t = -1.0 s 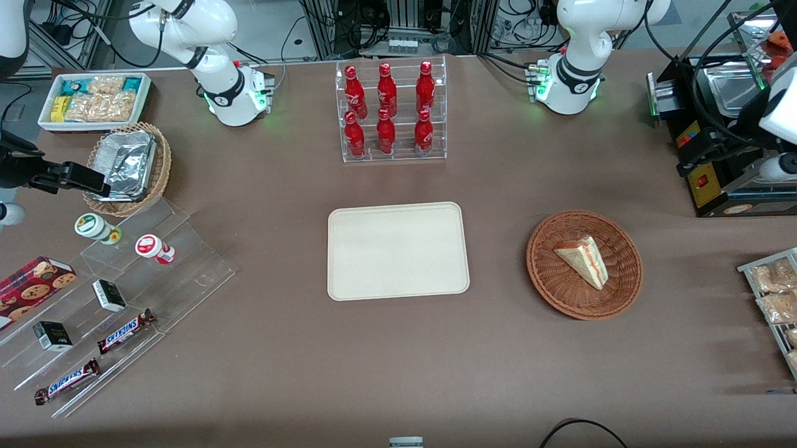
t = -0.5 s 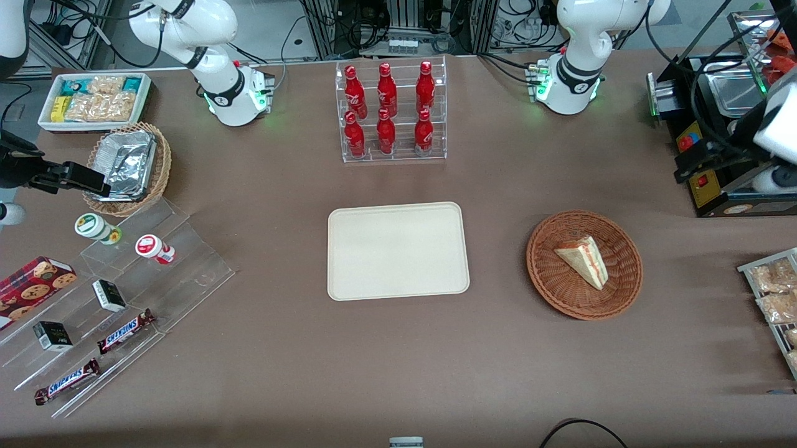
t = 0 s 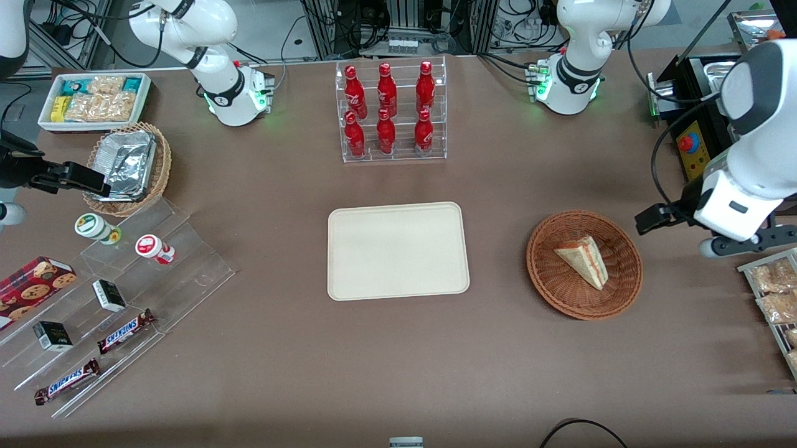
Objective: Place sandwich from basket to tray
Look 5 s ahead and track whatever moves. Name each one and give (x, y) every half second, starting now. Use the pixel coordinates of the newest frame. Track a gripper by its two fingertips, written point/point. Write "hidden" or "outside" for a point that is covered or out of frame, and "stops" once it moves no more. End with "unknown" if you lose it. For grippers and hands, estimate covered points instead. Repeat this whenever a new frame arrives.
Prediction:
triangular sandwich: (584, 260) (584, 260) (584, 260) (584, 260) (584, 260) (584, 260) (588, 261) (574, 260) (484, 264) (421, 259) (400, 255)
gripper: (641, 231)/(686, 221) (608, 258)/(643, 243) (592, 259)/(621, 243) (578, 262)/(605, 245) (574, 261)/(600, 243) (572, 260)/(594, 244) (584, 254)/(592, 249) (573, 244)/(579, 242) (474, 241)/(480, 240) (414, 236)/(420, 236) (396, 237)/(401, 237)

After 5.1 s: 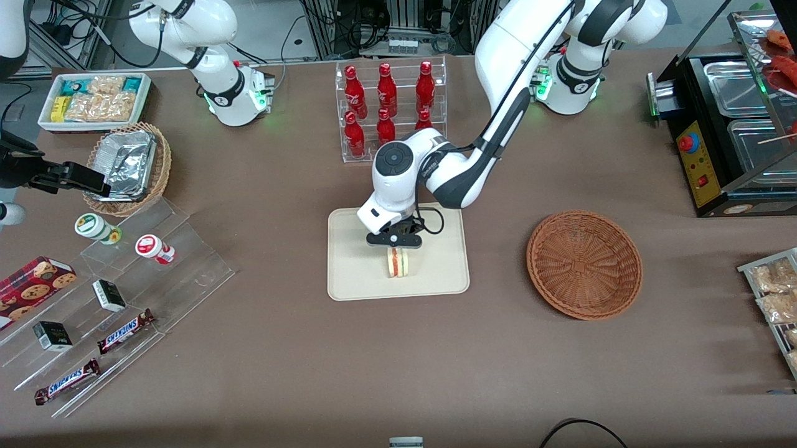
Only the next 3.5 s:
gripper: (396, 238)/(402, 238) (388, 236)/(408, 237) (396, 242)/(433, 240) (470, 241)/(512, 231) (566, 221)/(612, 213) (622, 201)/(673, 196) (658, 201)/(709, 197) (672, 202)/(724, 197)

